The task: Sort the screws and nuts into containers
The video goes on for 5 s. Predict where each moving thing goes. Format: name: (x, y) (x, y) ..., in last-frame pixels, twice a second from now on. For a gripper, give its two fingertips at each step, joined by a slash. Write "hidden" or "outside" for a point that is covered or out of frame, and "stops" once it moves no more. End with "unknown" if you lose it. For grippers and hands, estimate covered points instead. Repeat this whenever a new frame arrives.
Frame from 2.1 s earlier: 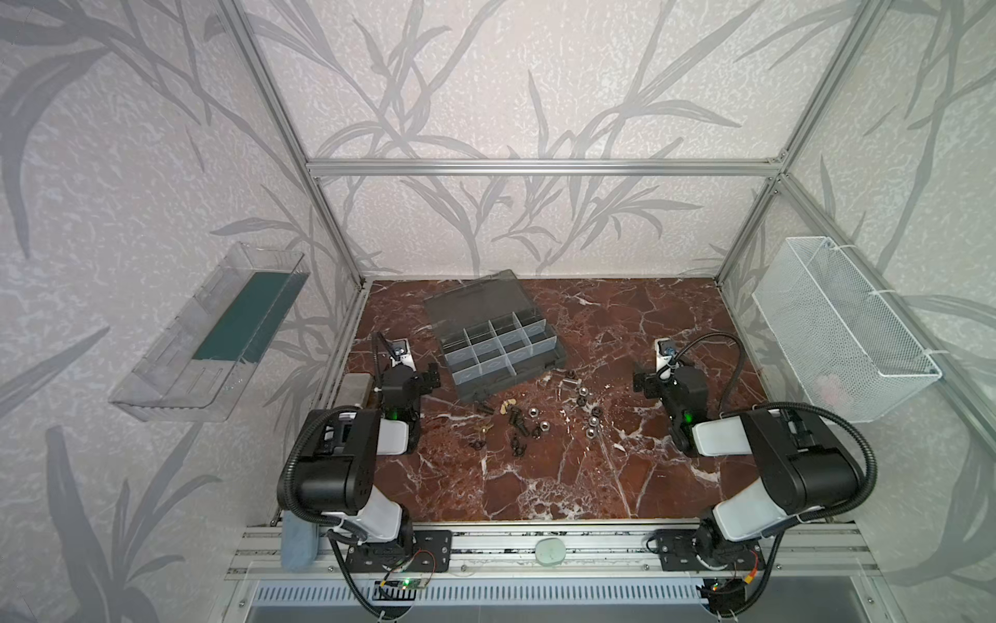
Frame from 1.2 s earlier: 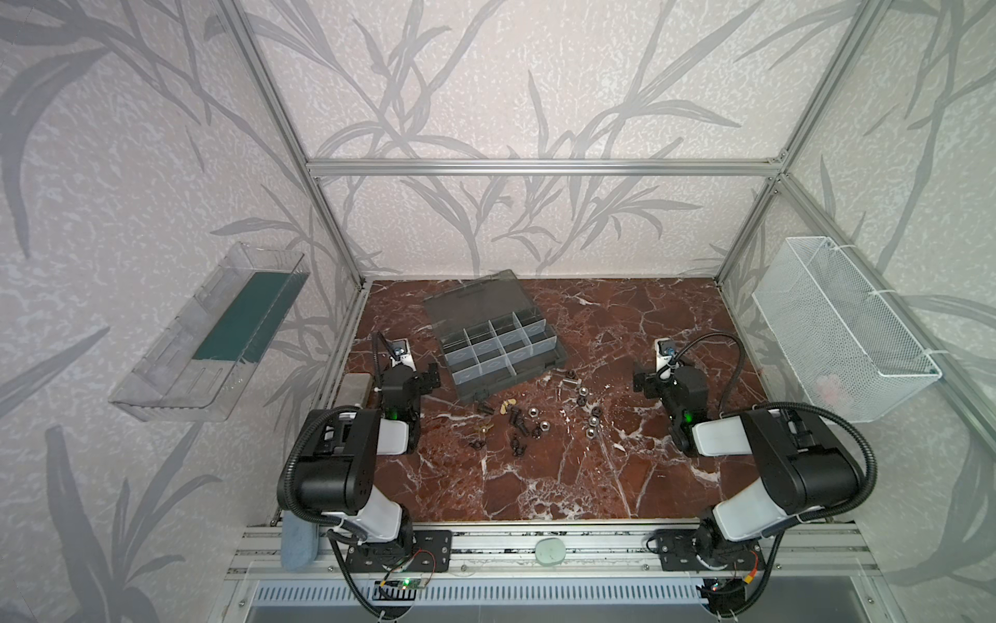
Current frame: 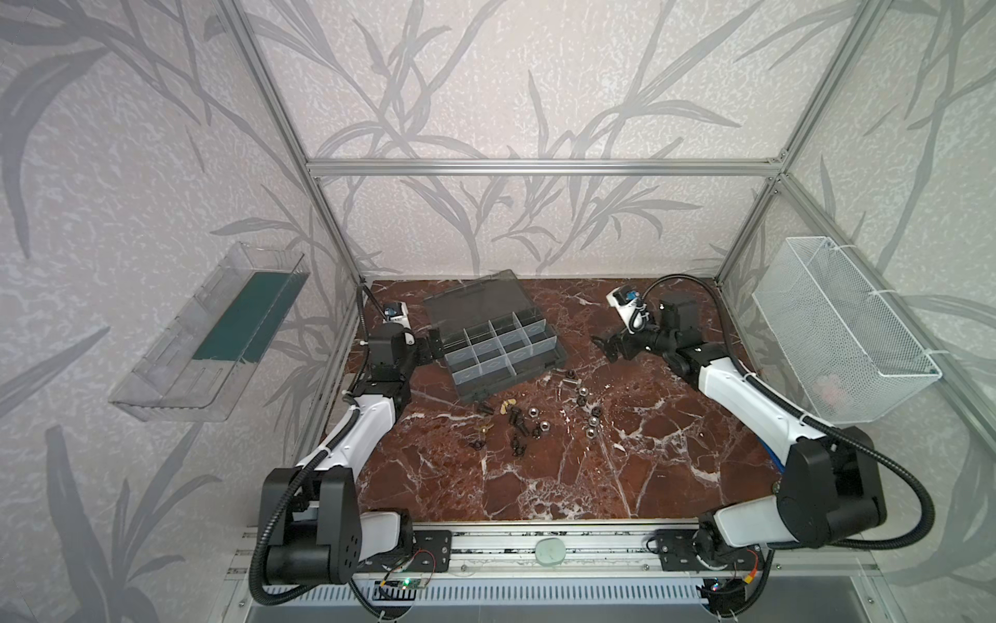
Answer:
robot's left gripper: (401, 336)/(438, 330) (423, 347)/(455, 338) (413, 360)/(437, 342) (416, 361)/(437, 342) (418, 363)/(438, 344) stops
robot's right gripper: (591, 337)/(617, 315) (526, 395)/(534, 362) (495, 417)/(497, 387) (481, 422)/(482, 401) (480, 429)/(480, 414) (480, 433)/(480, 417) (481, 437)/(482, 421) (480, 436)/(481, 422) (481, 434)/(481, 424) (480, 430)/(480, 426) (478, 422)/(479, 419)

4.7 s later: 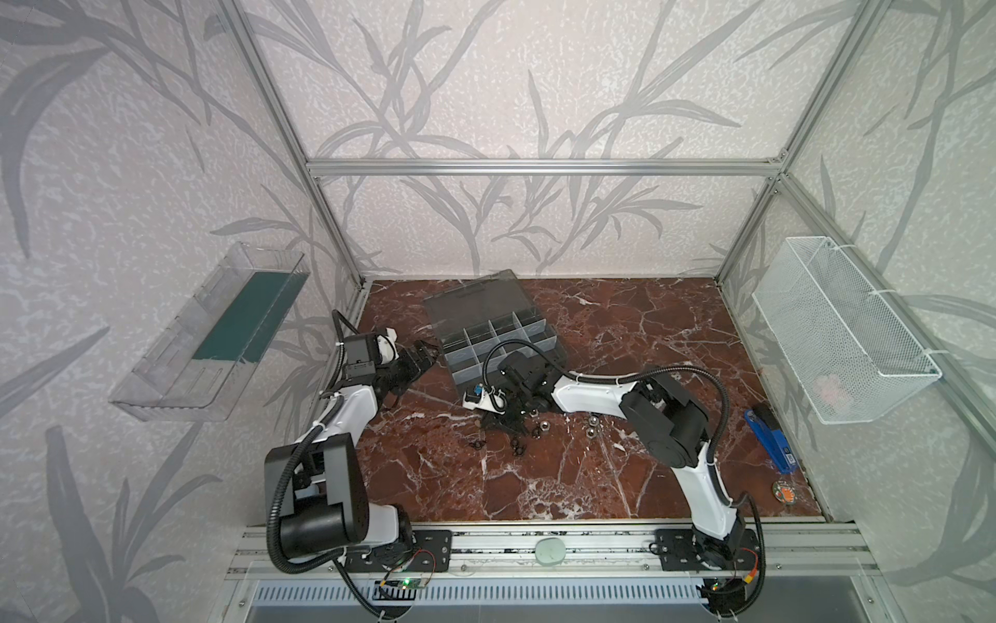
small brass wing nut: (484, 425) (479, 403) (466, 370) (460, 354) (459, 353) (459, 356) stops
robot's right gripper: (481, 430)/(481, 426) (476, 412)/(477, 409) (461, 360)/(462, 357) (463, 352)/(465, 349) (464, 352)/(466, 349) (463, 357)/(465, 354) (460, 362)/(464, 355) (459, 365)/(466, 352) (472, 377)/(478, 357) (497, 405)/(501, 382) (509, 412)/(509, 390)

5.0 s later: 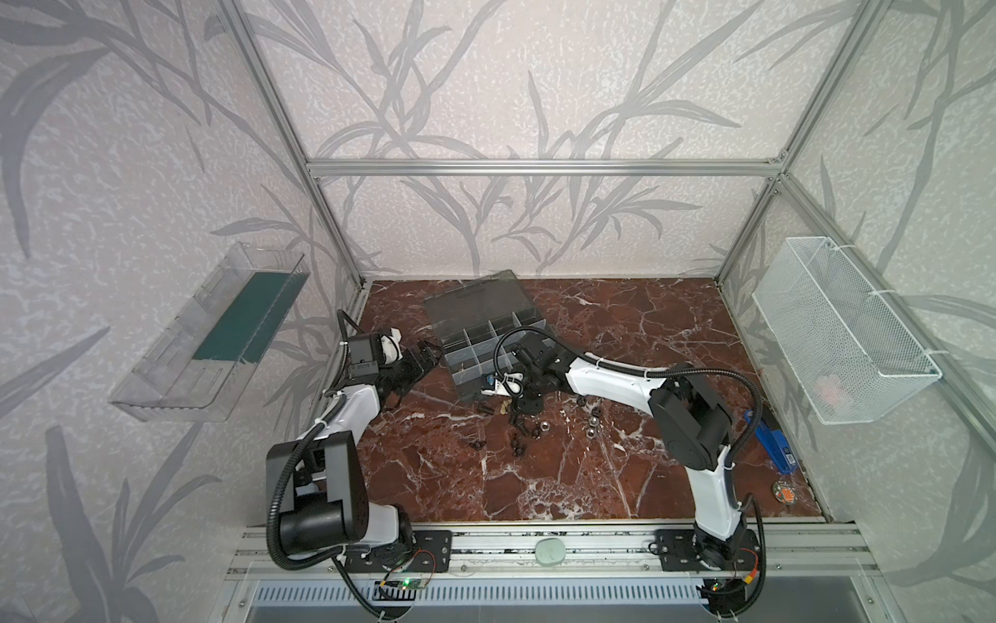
large brass wing nut: (507, 405) (507, 405) (507, 405) (505, 406) (502, 407) (501, 406) (493, 391) (475, 363) (461, 345) stops
robot's right gripper: (509, 412)/(509, 390) (505, 407)/(506, 387) (504, 408)/(505, 388) (505, 412)/(505, 394) (503, 411)/(503, 399) (503, 407)/(503, 404) (505, 404)/(505, 401) (475, 360)/(476, 357) (462, 344)/(464, 342) (457, 342)/(459, 340) (460, 354)/(462, 351)

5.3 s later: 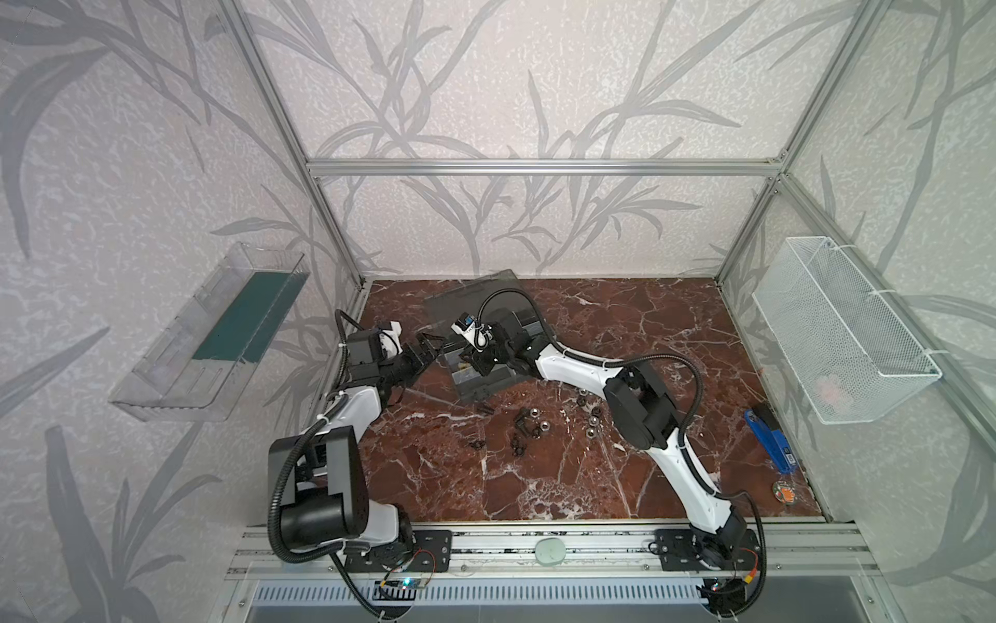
robot's right gripper: (459, 357)/(463, 351) (458, 365)/(468, 351) (479, 361)/(490, 341) (518, 393)/(529, 372) (524, 396)/(536, 375) (528, 396)/(540, 375) (526, 418)/(535, 395) (497, 444)/(500, 421) (477, 447)/(478, 429) stops

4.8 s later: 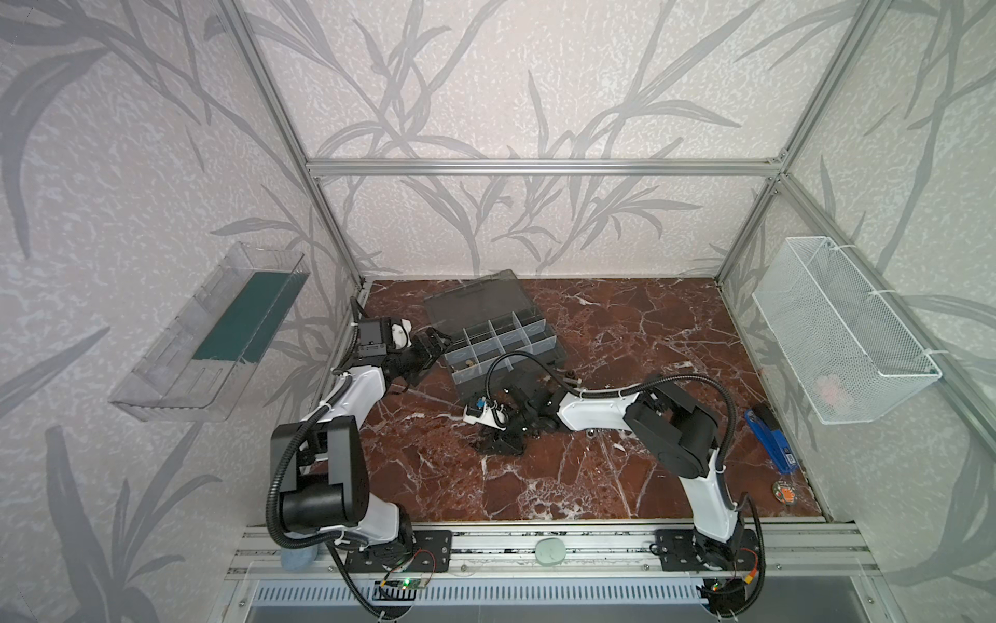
black screw: (478, 444) (478, 444) (478, 444) (478, 444) (478, 443) (480, 426) (477, 386) (475, 353) (478, 342) (479, 338) hidden
robot's right gripper: (478, 454)/(479, 438) (478, 452)/(479, 438) (479, 452)/(480, 439) (479, 451)/(480, 440) (480, 447)/(480, 442) (486, 439)/(486, 439) (488, 388)/(488, 387) (488, 352)/(488, 351) (496, 342)/(497, 341) (495, 345)/(496, 344) (489, 352)/(496, 343)

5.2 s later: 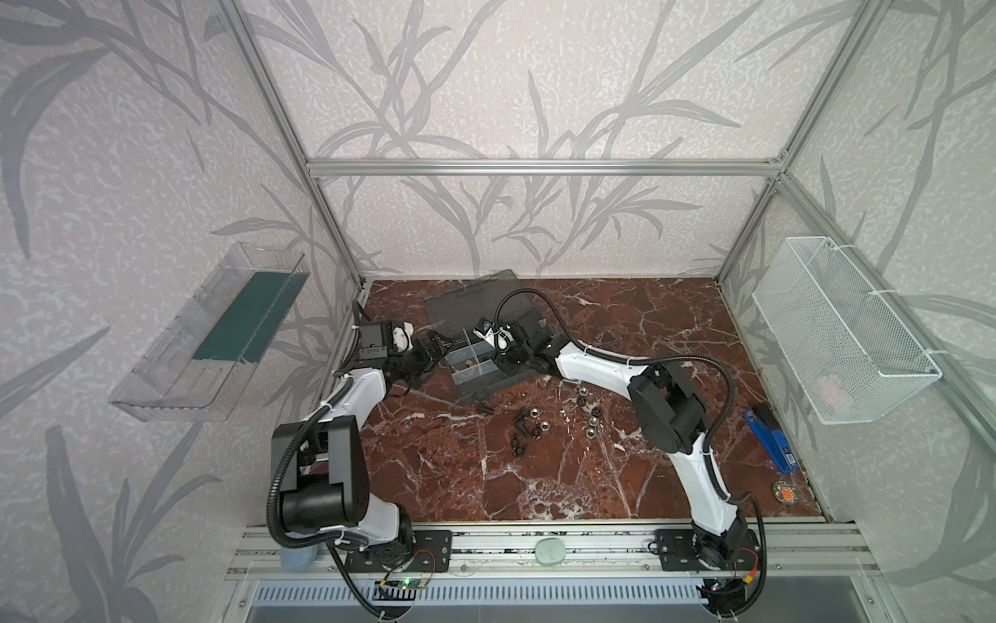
black hex bolt: (520, 450) (520, 450) (520, 450) (520, 450) (520, 450) (520, 450) (520, 450) (519, 450) (517, 445) (517, 425) (499, 386)
robot's right gripper: (489, 357)/(496, 346) (507, 378)/(515, 363) (520, 437)/(524, 419) (519, 450)/(520, 431) (523, 459)/(524, 441) (523, 461)/(523, 445) (521, 458)/(521, 447) (522, 455)/(522, 451) (522, 452)/(522, 451) (520, 428)/(520, 427) (496, 369)/(496, 368)

